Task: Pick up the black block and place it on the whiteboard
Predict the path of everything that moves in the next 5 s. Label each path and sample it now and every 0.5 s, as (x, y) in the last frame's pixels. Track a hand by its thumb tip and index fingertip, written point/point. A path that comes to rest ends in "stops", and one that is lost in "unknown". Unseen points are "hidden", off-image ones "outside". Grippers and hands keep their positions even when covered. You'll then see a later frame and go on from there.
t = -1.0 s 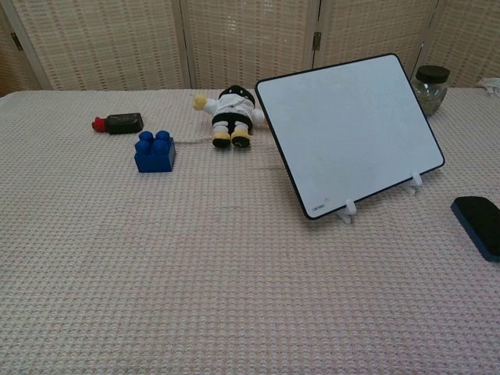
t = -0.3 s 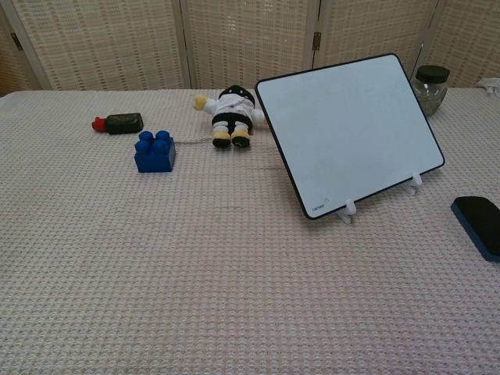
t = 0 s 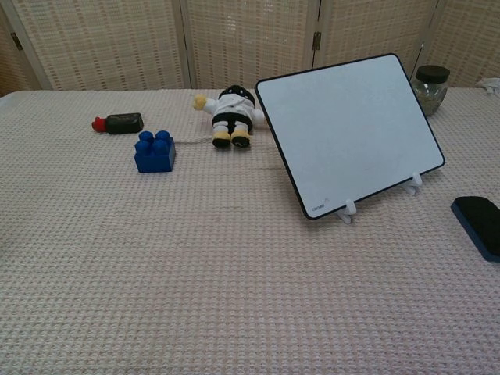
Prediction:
black and blue eraser block: (486, 227) (486, 227) (486, 227) (486, 227) (486, 227) (492, 215) (495, 210) (495, 210) (495, 210) (496, 211) (497, 214)
right robot hand: outside outside (498, 254)/(461, 214) (498, 258)/(456, 232) (498, 265)/(466, 247) (498, 262)/(491, 243) outside outside outside outside (498, 236)/(498, 201)

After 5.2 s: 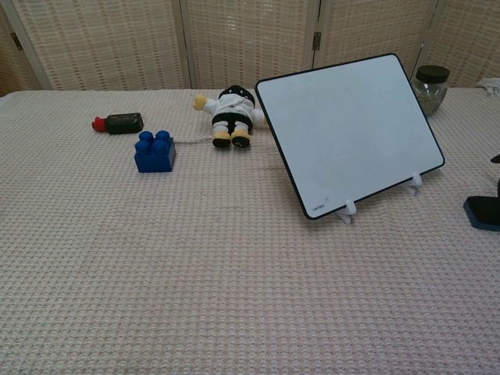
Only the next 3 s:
black and blue eraser block: (498, 215) (481, 170) (426, 115) (372, 105) stops
right robot hand: (498, 236)/(498, 201) (489, 190)/(481, 156) (435, 131)/(425, 100) (382, 122)/(375, 75) (409, 123)/(402, 48) (448, 122)/(442, 38) outside

